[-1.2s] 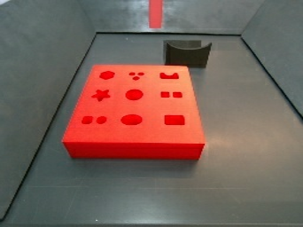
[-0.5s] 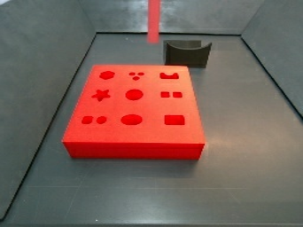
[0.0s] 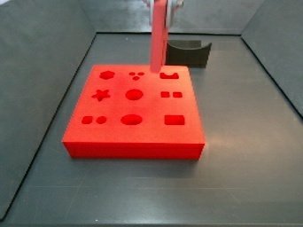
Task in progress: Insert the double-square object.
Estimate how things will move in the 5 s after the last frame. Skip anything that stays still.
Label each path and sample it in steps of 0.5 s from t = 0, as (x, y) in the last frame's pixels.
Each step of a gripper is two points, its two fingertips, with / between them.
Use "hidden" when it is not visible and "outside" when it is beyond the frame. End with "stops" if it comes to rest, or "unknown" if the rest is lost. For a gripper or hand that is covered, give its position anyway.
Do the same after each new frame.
red double-square peg: (159, 35) (161, 41) (166, 44) (172, 46) (177, 50) (177, 58) (173, 63) (173, 67) (174, 69) (174, 71) (171, 75)
gripper: (173, 26)/(149, 23) (172, 34)/(153, 28) (175, 42)/(161, 35) (176, 41)/(169, 33) (178, 45)/(175, 36) (178, 55)/(178, 46) (173, 63)/(173, 54) (173, 66)/(172, 56) (176, 68)/(175, 58) (175, 70)/(174, 60) (172, 75)/(171, 64)

